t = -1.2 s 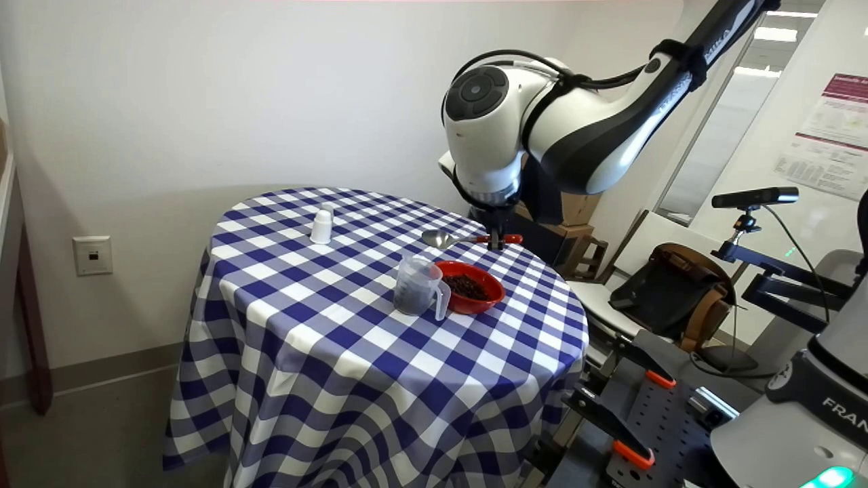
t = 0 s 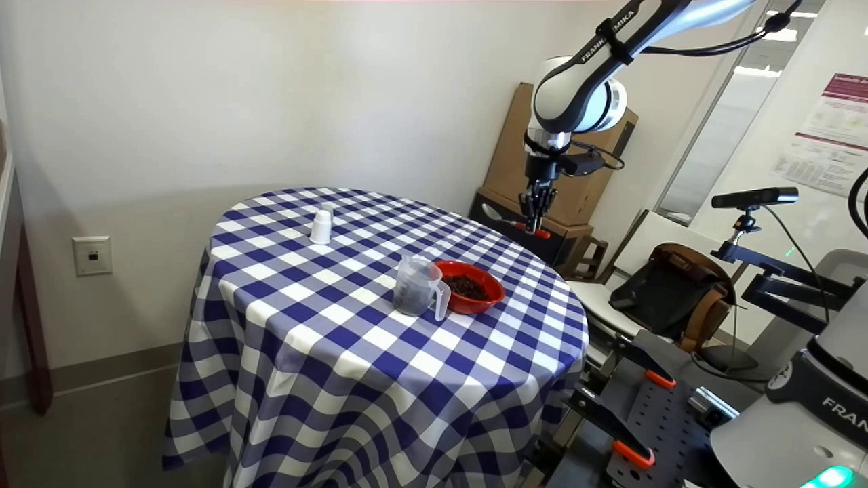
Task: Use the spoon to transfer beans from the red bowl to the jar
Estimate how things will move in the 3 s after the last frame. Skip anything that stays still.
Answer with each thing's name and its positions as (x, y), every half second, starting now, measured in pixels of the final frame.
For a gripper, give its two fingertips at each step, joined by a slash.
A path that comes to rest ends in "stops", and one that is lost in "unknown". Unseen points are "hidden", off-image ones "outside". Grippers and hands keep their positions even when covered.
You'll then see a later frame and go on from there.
metal spoon with red handle: (515, 224) (518, 245) (521, 266) (523, 281) stops
gripper: (534, 230)/(530, 232) (538, 258)/(534, 258) (541, 280)/(537, 281) (540, 291)/(537, 292) (541, 289)/(532, 292) (505, 229)/(489, 226) (505, 174)/(488, 173)

